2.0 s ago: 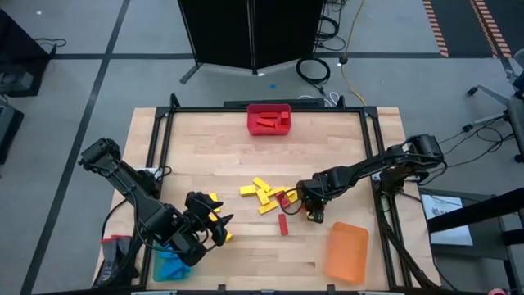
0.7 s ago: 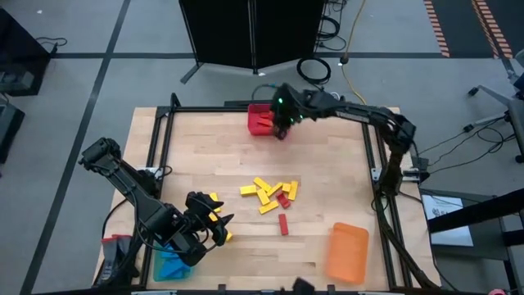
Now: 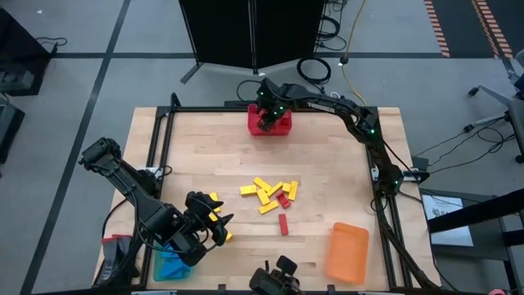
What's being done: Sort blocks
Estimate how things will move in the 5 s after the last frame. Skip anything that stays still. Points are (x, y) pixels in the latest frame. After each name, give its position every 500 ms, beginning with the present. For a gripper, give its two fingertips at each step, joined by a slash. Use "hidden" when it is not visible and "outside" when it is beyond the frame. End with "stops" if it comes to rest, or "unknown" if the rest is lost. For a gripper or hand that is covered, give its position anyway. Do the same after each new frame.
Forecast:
robot's right gripper: (265, 120)/(268, 116) (266, 130)/(271, 121) (289, 197)/(289, 187) (286, 206)/(285, 196) (285, 207)/(282, 197) (284, 203)/(284, 202) (280, 195)/(280, 194) (276, 131)/(276, 130) (274, 122)/(274, 121) (274, 126)/(276, 122) (269, 121)/(272, 113)

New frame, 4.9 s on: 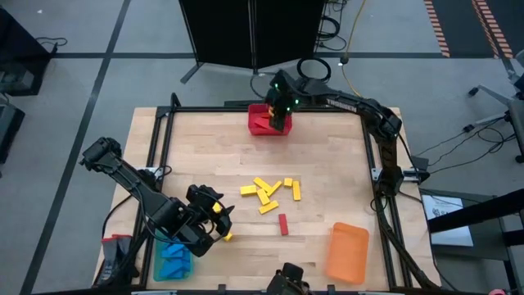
robot's left gripper: (224, 195)/(234, 206) (223, 196)/(234, 207) (223, 199)/(233, 210) (222, 202)/(232, 214) stops
robot's right gripper: (270, 120)/(273, 112) (300, 201)/(296, 194) (289, 222)/(291, 215) (280, 220)/(286, 214) (276, 220)/(283, 213) (288, 230)/(282, 220) (289, 222)/(281, 214) (282, 220)/(273, 215) (295, 211)/(288, 202) (275, 227)/(278, 217) (270, 220)/(276, 211)

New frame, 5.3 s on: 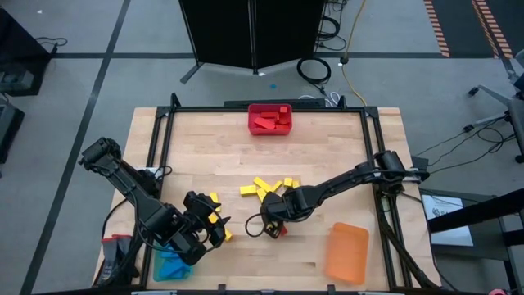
red block: (281, 226) hidden hidden (275, 135) (278, 127) hidden hidden hidden hidden (281, 125) (281, 125)
robot's left gripper: (221, 205)/(230, 217) (221, 205)/(230, 217) (221, 205)/(230, 217) (221, 204)/(231, 216) (223, 198)/(233, 209) (224, 195)/(234, 206) (222, 198)/(232, 210) (221, 200)/(231, 212) stops
robot's right gripper: (271, 221)/(277, 212) (278, 229)/(283, 222) (284, 226)/(286, 223) (275, 160)/(278, 157) (279, 113)/(282, 112) (276, 117)/(282, 115) (262, 124)/(268, 120) (302, 187)/(302, 177) (292, 189)/(299, 183) (291, 186)/(299, 181) (291, 191)/(299, 186)

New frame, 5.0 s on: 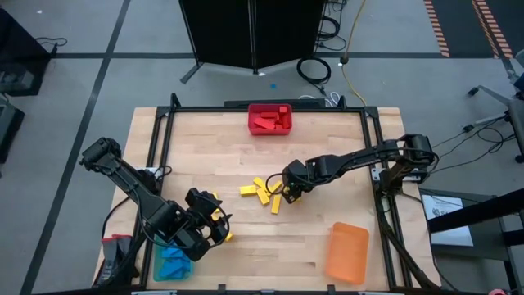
long yellow block: (296, 191) (296, 191) hidden hidden (332, 240) (343, 257) stops
robot's right gripper: (291, 191)/(299, 186) (290, 192)/(302, 184) (301, 194)/(304, 192) (304, 197)/(307, 194) (339, 232)/(343, 228) (351, 248)/(354, 245) (345, 259)/(350, 253) (337, 260)/(345, 248) (301, 190)/(306, 176) (286, 179)/(287, 164) (288, 190)/(287, 175)

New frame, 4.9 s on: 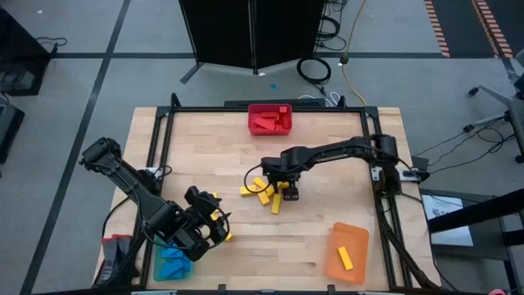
small yellow cube: (287, 184) hidden hidden hidden hidden hidden hidden (350, 243) stops
robot's right gripper: (287, 190)/(287, 173) (288, 187)/(288, 181) (300, 187)/(301, 181) (330, 218)/(332, 212) (345, 242)/(348, 236) (351, 242)/(354, 238) (347, 248)/(356, 235) (342, 219)/(350, 205) (295, 178)/(300, 162) (277, 184)/(279, 170) (278, 191)/(274, 178)

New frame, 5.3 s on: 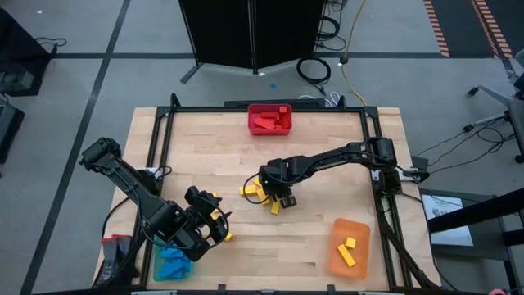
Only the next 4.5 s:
long yellow block: hidden hidden (322, 190) hidden hidden hidden hidden (343, 269) stops
long yellow block: (262, 184) (256, 174) stops
robot's right gripper: (277, 191)/(275, 184) (285, 182)/(285, 180) (322, 193)/(322, 191) (345, 223)/(345, 220) (353, 244)/(354, 242) (355, 258)/(356, 256) (348, 263)/(349, 262) (350, 269)/(351, 265) (348, 268)/(351, 258) (301, 201)/(306, 191)

